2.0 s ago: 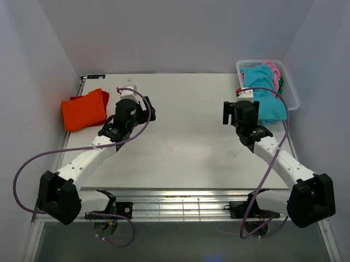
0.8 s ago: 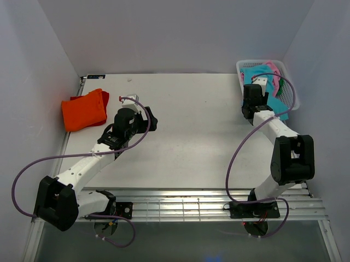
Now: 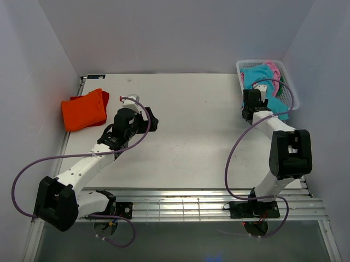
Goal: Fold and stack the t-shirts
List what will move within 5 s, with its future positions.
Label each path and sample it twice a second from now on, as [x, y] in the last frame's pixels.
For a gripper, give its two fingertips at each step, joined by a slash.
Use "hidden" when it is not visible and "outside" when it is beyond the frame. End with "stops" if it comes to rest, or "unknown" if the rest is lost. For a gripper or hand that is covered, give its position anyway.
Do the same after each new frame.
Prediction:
teal t-shirt: [264, 94] [263, 92] [242, 74] [206, 84] [176, 106] [173, 128] [185, 138] [190, 139] stops
robot's left gripper: [141, 121]/[157, 120] [141, 120]/[157, 119] [141, 121]/[157, 120] [139, 121]/[155, 119] [137, 120]/[153, 117] [133, 121]/[149, 117] [135, 126]/[151, 123] [137, 139]/[152, 136] [140, 140]/[154, 137] stops
robot's right gripper: [253, 115]/[262, 116] [258, 109]/[258, 109] [238, 42]/[238, 42] [173, 59]/[173, 59] [171, 51]/[171, 51] [189, 91]/[189, 91] [228, 114]/[236, 114] [199, 116]/[211, 112] [178, 132]/[186, 127] [169, 133]/[176, 126] [170, 135]/[174, 130]

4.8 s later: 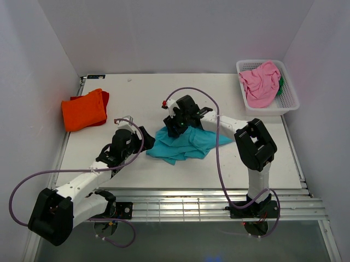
teal t-shirt: [190, 139] [190, 139] [190, 139] [194, 137] [199, 135] [209, 138] [217, 142] [217, 142] [217, 142] [217, 142] [212, 136]
robot's left gripper: [140, 142]/[154, 139] [140, 143]/[154, 139] [140, 143]/[154, 140] [143, 142]/[157, 139] [154, 139]/[166, 138] [165, 140]/[174, 140] [181, 162]/[190, 165] [173, 152]/[183, 155] [177, 155]/[184, 158] [181, 155]/[182, 155] [171, 111]/[171, 111]
robot's right gripper: [169, 135]/[174, 129] [172, 138]/[177, 133] [176, 128]/[176, 128] [210, 94]/[210, 94] [225, 104]/[225, 104] [246, 106]/[246, 106] [248, 109]/[248, 109] [248, 109]/[248, 109] [249, 109]/[249, 109] [249, 112]/[249, 112] [246, 106]/[246, 106]

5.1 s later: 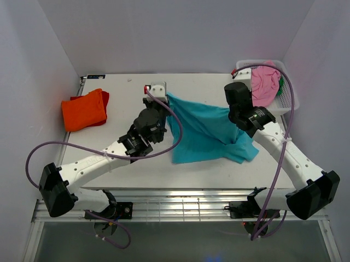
teal t-shirt: [209, 132] [196, 94] [208, 92] [215, 106] [184, 92] [189, 71] [192, 90] [185, 115] stops
robot's left gripper: [164, 92]/[164, 92] [139, 52]/[139, 52] [145, 55]/[145, 55] [142, 49]/[142, 49] [134, 24]/[134, 24] [134, 31]/[134, 31] [140, 102]/[142, 102] [140, 105]/[152, 105] [161, 114]/[161, 114] [157, 128]/[157, 128] [150, 137]/[150, 137]
robot's right gripper: [244, 100]/[244, 100] [255, 61]/[255, 61] [280, 58]/[280, 58] [306, 46]/[306, 46] [235, 37]/[235, 37] [255, 12]/[255, 12] [229, 112]/[230, 112] [224, 114]/[237, 112] [221, 119]/[221, 119] [218, 131]/[218, 131] [215, 150]/[215, 150]

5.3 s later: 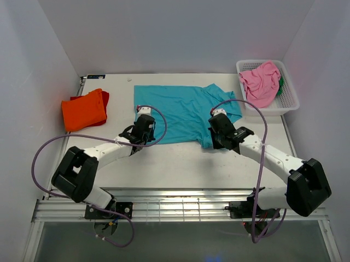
teal t-shirt: [185, 115] [185, 115] [185, 115] [185, 115] [185, 115] [185, 115] [185, 115] [185, 114] [185, 115] [182, 121] [180, 128]
robot's left gripper: [149, 133]/[149, 133] [143, 96]/[145, 96] [139, 94]/[147, 92] [137, 91]/[145, 90] [132, 91]/[141, 90] [135, 88]/[143, 87] [135, 87]/[141, 86] [137, 86]/[137, 86] [130, 84]/[130, 84] [123, 97]/[123, 97] [124, 105]/[124, 105]
robot's right gripper: [216, 143]/[217, 143] [215, 99]/[221, 99] [215, 90]/[224, 90] [211, 90]/[222, 90] [210, 91]/[220, 91] [211, 88]/[221, 88] [211, 88]/[219, 89] [214, 89]/[214, 89] [217, 64]/[217, 64] [202, 102]/[202, 102] [196, 122]/[201, 120]

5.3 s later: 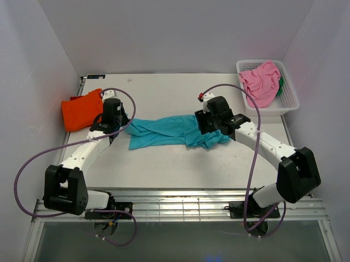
teal t-shirt: [178, 131] [178, 131] [179, 131] [180, 131] [182, 127] [177, 109] [247, 109] [279, 148] [243, 143] [213, 142] [199, 151]
robot's left gripper: [125, 116]/[125, 116] [124, 117]/[124, 117] [124, 116]/[124, 116] [124, 116]/[124, 116] [123, 106]/[123, 106] [111, 72]/[111, 72] [84, 70]/[84, 70] [111, 114]/[111, 114] [132, 109]/[132, 109] [135, 107]/[135, 107] [139, 112]/[139, 112]
robot's right gripper: [199, 128]/[209, 123] [205, 135]/[214, 132] [209, 136]/[218, 133] [215, 134]/[215, 134] [219, 95]/[219, 95] [241, 70]/[241, 70] [305, 58]/[305, 58] [283, 85]/[283, 85] [228, 73]/[228, 73] [209, 49]/[209, 49] [233, 85]/[233, 85]

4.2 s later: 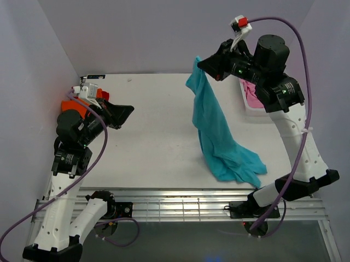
teal t-shirt: [220, 136] [206, 146] [193, 155] [189, 159] [189, 159] [189, 159] [189, 159] [189, 159] [189, 155] [187, 143] [176, 111]
robot's left gripper: [133, 106]/[133, 106] [135, 108]/[135, 108] [152, 128]/[152, 128] [155, 159]/[163, 158] [148, 171]/[152, 171] [148, 171]/[155, 170] [151, 172]/[157, 170] [154, 171]/[154, 171] [158, 144]/[158, 144] [126, 98]/[126, 98] [111, 63]/[111, 63]
robot's right gripper: [199, 63]/[199, 63] [232, 63]/[232, 63] [227, 110]/[227, 110] [227, 118]/[227, 118] [228, 119]/[228, 119] [228, 119]/[228, 119] [228, 120]/[228, 120] [229, 120]/[229, 120] [233, 119]/[233, 119] [243, 99]/[243, 99] [255, 63]/[255, 63]

